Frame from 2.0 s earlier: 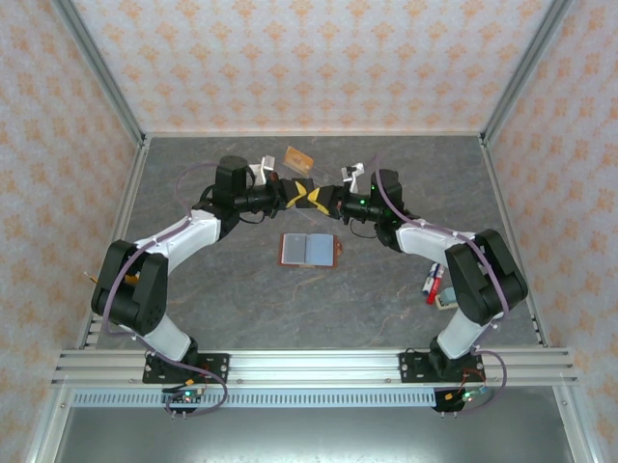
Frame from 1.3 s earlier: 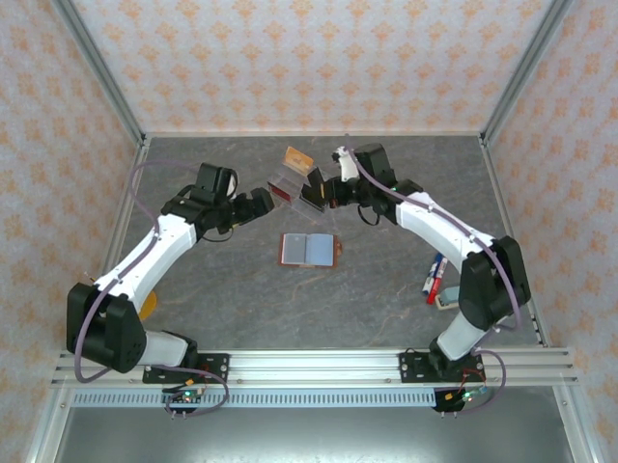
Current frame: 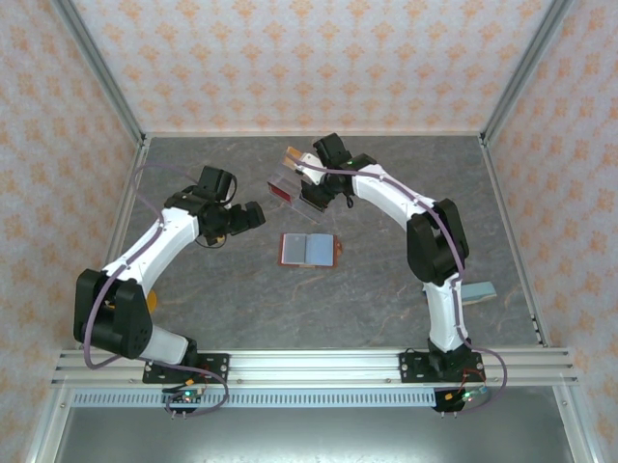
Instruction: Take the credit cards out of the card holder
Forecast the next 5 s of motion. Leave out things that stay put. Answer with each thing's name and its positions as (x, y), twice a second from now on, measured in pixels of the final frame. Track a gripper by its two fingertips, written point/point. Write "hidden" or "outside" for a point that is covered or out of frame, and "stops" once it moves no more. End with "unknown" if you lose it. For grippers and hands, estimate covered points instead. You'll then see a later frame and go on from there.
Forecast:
robot's left gripper: (227, 234)/(258, 221) (230, 235)/(261, 223) (233, 235)/(264, 223) (237, 240)/(266, 228) (235, 241)/(265, 227) (235, 242)/(264, 228) (247, 241)/(274, 227) (277, 246)/(289, 240) (287, 253)/(296, 248) (296, 248)/(303, 244) (310, 243)/(316, 239)
robot's right gripper: (317, 191)/(317, 191) (317, 196)/(319, 194) (316, 195)/(321, 189) (319, 199)/(333, 197) (297, 244)/(311, 245) (302, 247)/(315, 248) (309, 247)/(315, 248) (311, 247)/(315, 248) (311, 248)/(314, 248) (311, 247)/(315, 247) (326, 230)/(336, 232)

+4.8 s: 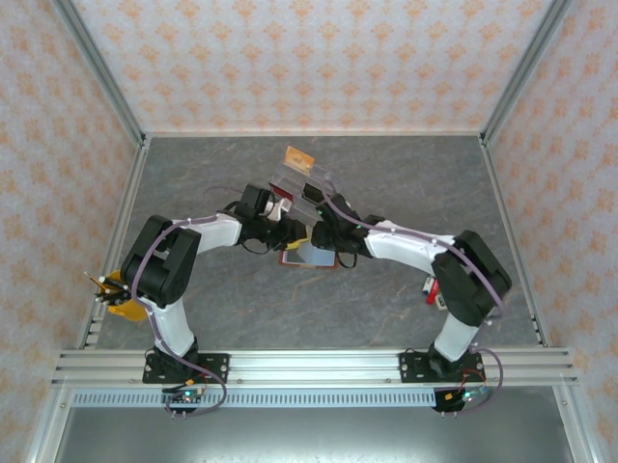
robot's left gripper: (304, 242)/(310, 238) (318, 251)/(326, 246) (300, 241)/(309, 235) (268, 237)/(282, 229) (268, 255)/(282, 246) (284, 257)/(294, 252) (288, 257)/(296, 252) (289, 257)/(297, 253) (288, 257)/(297, 254) (294, 259)/(300, 257) (297, 254)/(304, 251)
robot's right gripper: (317, 237)/(326, 238) (338, 224)/(348, 228) (325, 223)/(338, 227) (299, 245)/(314, 245) (308, 249)/(317, 249) (310, 249)/(315, 249) (311, 249)/(313, 249) (311, 249)/(313, 249) (311, 249)/(313, 249) (312, 248)/(313, 248) (315, 244)/(324, 245)

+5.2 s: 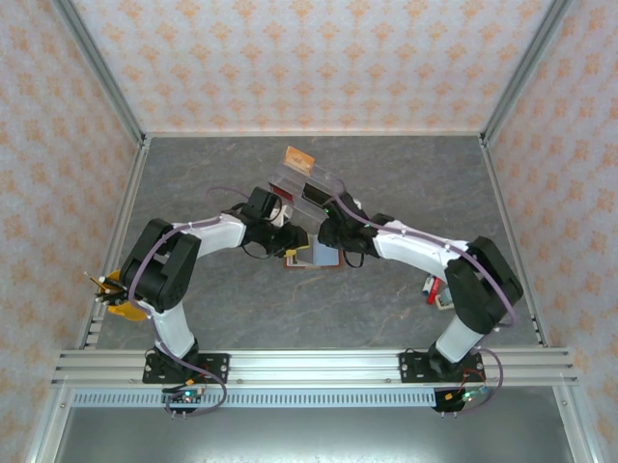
second black card: (305, 249) (321, 248) (323, 250) (324, 250) (324, 250) (323, 250) (322, 250) (322, 249) (323, 249) (322, 249) (314, 249)
robot's left gripper: (301, 250)/(309, 246) (319, 243)/(330, 238) (302, 242)/(310, 237) (305, 251)/(312, 248) (307, 250)/(313, 247) (308, 250)/(313, 248) (312, 250)/(316, 248) (314, 249)/(317, 247) (315, 249)/(317, 247) (315, 248)/(316, 247) (310, 246)/(310, 246)
robot's right gripper: (325, 234)/(337, 237) (339, 226)/(355, 231) (331, 231)/(338, 233) (330, 241)/(335, 242) stops

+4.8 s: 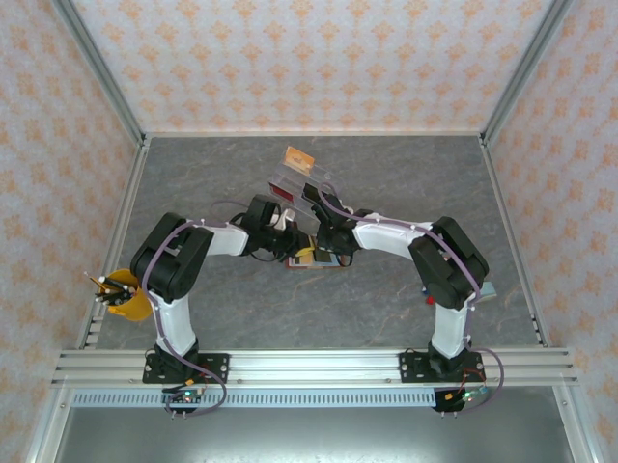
second black card: (321, 249) (307, 250) (293, 236) (293, 209) (293, 200) (296, 197) (308, 186) (316, 178) (314, 184) (313, 190) (317, 193)
robot's left gripper: (313, 248)/(313, 248) (301, 248)/(301, 247) (285, 233)/(286, 233) (285, 208)/(285, 208) (284, 201)/(284, 200) (283, 200)/(284, 199) (272, 214)/(281, 204) (230, 221)/(259, 206) (215, 226)/(247, 213) (220, 227)/(252, 216) (225, 227)/(257, 217)
robot's right gripper: (328, 244)/(331, 245) (328, 244)/(332, 244) (319, 224)/(334, 229) (308, 197)/(321, 210) (300, 198)/(305, 208) (298, 195)/(299, 199) (307, 199)/(307, 199) (330, 182)/(330, 182) (318, 192)/(318, 191) stops

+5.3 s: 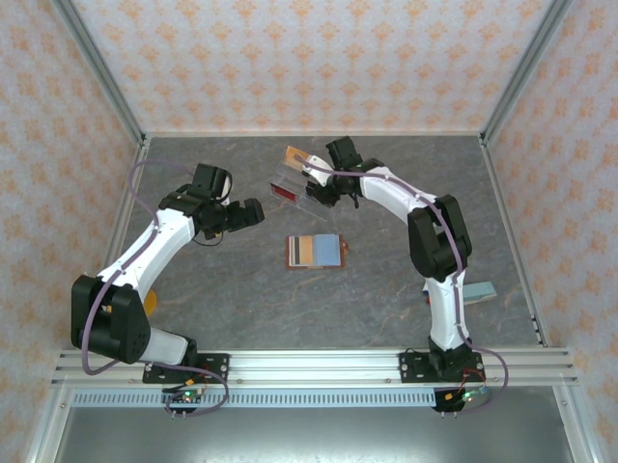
robot's left gripper: (226, 228)/(258, 217) (228, 228)/(259, 217) (240, 236)/(268, 221) (261, 247)/(284, 236) (284, 248)/(297, 243) (292, 247)/(296, 246) (293, 248)/(294, 247) stops
robot's right gripper: (317, 195)/(320, 190) (316, 183)/(327, 173) (317, 218)/(332, 219) (308, 242)/(317, 246) (309, 248)/(315, 251) (311, 247)/(315, 249) (312, 248)/(316, 250) (309, 249)/(312, 251) stops

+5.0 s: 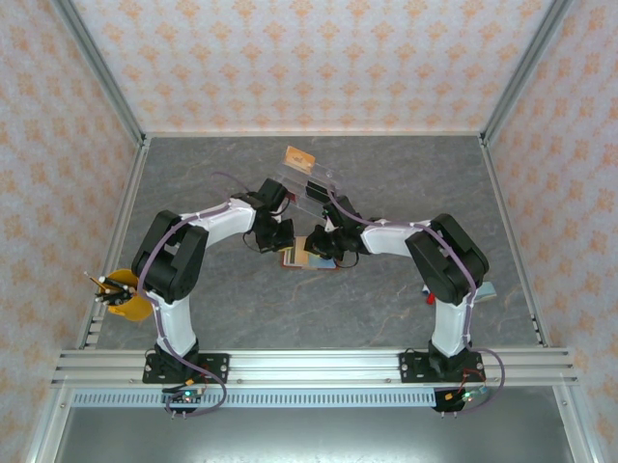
gold card with black stripe: (298, 251) (297, 251) (299, 251) (298, 251) (298, 251) (299, 251) (300, 252) (301, 253) (305, 253) (310, 253) (314, 253)
robot's right gripper: (305, 250)/(308, 251) (307, 250)/(308, 250) (311, 249)/(312, 249) (306, 250)/(311, 253) (307, 255)/(309, 257) (305, 254)/(308, 256) (308, 256)/(308, 256) (311, 257)/(311, 257) (315, 257)/(315, 257) (321, 254)/(321, 254) (324, 256)/(324, 256)

